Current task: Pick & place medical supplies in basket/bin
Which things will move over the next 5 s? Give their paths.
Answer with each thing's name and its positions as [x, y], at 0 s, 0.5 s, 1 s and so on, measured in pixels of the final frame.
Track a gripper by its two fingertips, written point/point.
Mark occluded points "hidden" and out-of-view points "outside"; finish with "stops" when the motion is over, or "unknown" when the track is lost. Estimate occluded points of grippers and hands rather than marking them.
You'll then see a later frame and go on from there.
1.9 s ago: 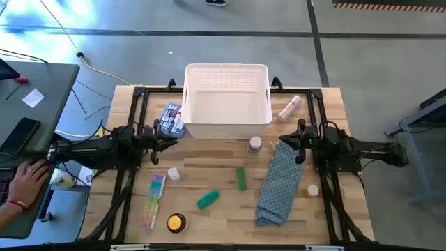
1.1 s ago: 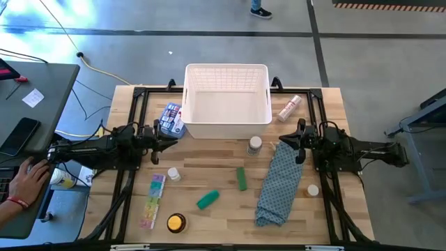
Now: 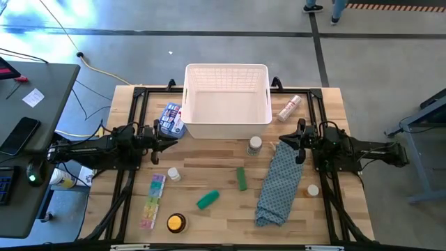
robot's left gripper: [178, 140]/[178, 144] [178, 140]/[178, 144] [178, 140]/[178, 144] [178, 140]/[178, 143] [176, 135]/[176, 138] [176, 123]/[176, 127] [188, 108]/[188, 111] [183, 101]/[183, 105] [181, 95]/[181, 98] [181, 82]/[182, 84] [186, 84]/[186, 86]
robot's right gripper: [279, 138]/[279, 138] [279, 138]/[279, 138] [279, 138]/[279, 138] [279, 138]/[279, 138] [279, 138]/[279, 138] [284, 124]/[284, 124] [288, 113]/[288, 113] [281, 88]/[281, 88] [280, 77]/[280, 77] [281, 74]/[281, 74] [266, 118]/[266, 118]

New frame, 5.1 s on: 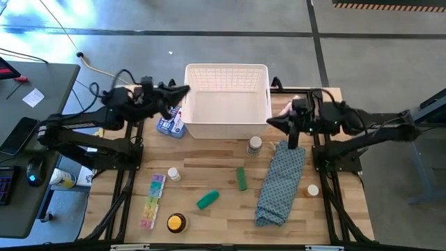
robot's left gripper: [191, 86]/[192, 88] [195, 92]/[198, 100] [180, 112]/[184, 124] [170, 121]/[173, 132] [165, 117]/[169, 127] stops
robot's right gripper: [266, 122]/[266, 122] [255, 142]/[257, 138] [251, 168]/[256, 164] [240, 169]/[246, 166] [251, 157]/[259, 153] [248, 150]/[263, 146] [246, 150]/[262, 147] [247, 143]/[262, 140] [249, 146]/[264, 144] [249, 146]/[262, 144] [249, 143]/[261, 140]

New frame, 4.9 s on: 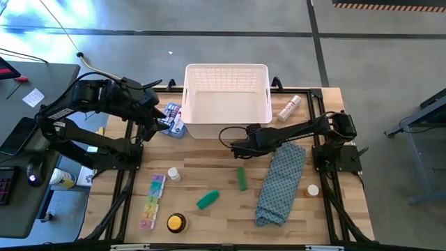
robot's right gripper: [249, 143]/[261, 140] [250, 142]/[261, 139] [251, 145]/[259, 142] [250, 150]/[258, 147] [256, 166]/[262, 162] [259, 156]/[263, 153] [252, 150]/[263, 142] [248, 147]/[262, 138] [248, 137]/[262, 130] [250, 136]/[263, 131] [251, 135]/[263, 130]

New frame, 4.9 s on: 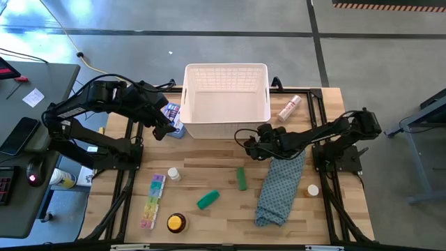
grey medicine bottle with white cap: [253, 143] [253, 144] [253, 145] [249, 153] [242, 110] [237, 102] [231, 93] [237, 91] [240, 96] stops
robot's left gripper: [170, 122]/[176, 130] [170, 122]/[176, 130] [170, 122]/[177, 130] [171, 121]/[178, 129] [177, 118]/[183, 126] [176, 113]/[183, 121] [182, 101]/[190, 107] [193, 96]/[200, 104] [192, 93]/[198, 101] [193, 93]/[198, 100] [199, 83]/[205, 89]
robot's right gripper: [251, 135]/[263, 130] [253, 135]/[261, 131] [253, 142]/[261, 138] [247, 142]/[252, 137] [241, 101]/[247, 94] [224, 81]/[230, 73] [224, 84]/[230, 78] [230, 79]/[238, 76] [233, 83]/[241, 80] [232, 81]/[236, 79] [233, 74]/[237, 71]

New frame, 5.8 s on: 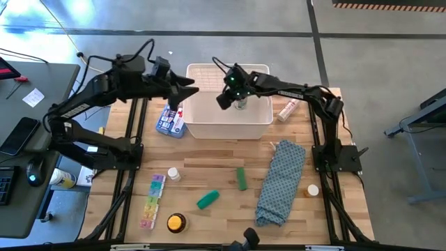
grey medicine bottle with white cap: [240, 100] [241, 100] [243, 99] [246, 97] [249, 96] [252, 95] stops
robot's left gripper: [194, 81]/[199, 89] [179, 83]/[185, 92] [179, 84]/[184, 92] [178, 86]/[184, 93] [178, 86]/[184, 93] [178, 86]/[183, 94] [177, 88]/[183, 96] [177, 88]/[183, 95] [165, 81]/[175, 87] [147, 96]/[160, 101] [156, 128]/[165, 136]
robot's right gripper: [225, 96]/[225, 96] [230, 102]/[230, 102] [236, 97]/[236, 97] [243, 93]/[243, 93] [243, 91]/[243, 91] [240, 97]/[240, 97] [249, 93]/[249, 93] [244, 96]/[244, 96] [240, 84]/[240, 84] [250, 73]/[250, 73] [258, 92]/[258, 92]

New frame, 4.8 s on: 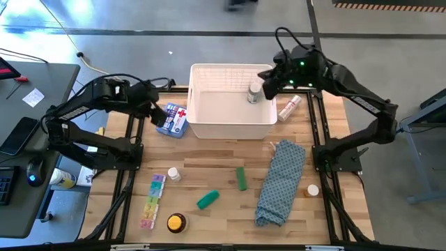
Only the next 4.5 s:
small white pill bottle: [174, 174] [174, 174] hidden hidden hidden hidden hidden hidden hidden [203, 158]
robot's left gripper: [153, 113]/[164, 118] [163, 150]/[168, 159] [172, 165]/[172, 178] [173, 163]/[167, 181] [173, 164]/[165, 179] [180, 166]/[171, 180] [176, 167]/[167, 179] [176, 169]/[169, 180] [176, 170]/[170, 179] [196, 155]/[192, 165]
robot's right gripper: [258, 77]/[258, 77] [262, 107]/[262, 107] [272, 112]/[272, 112] [286, 119]/[286, 119] [280, 128]/[280, 128] stops

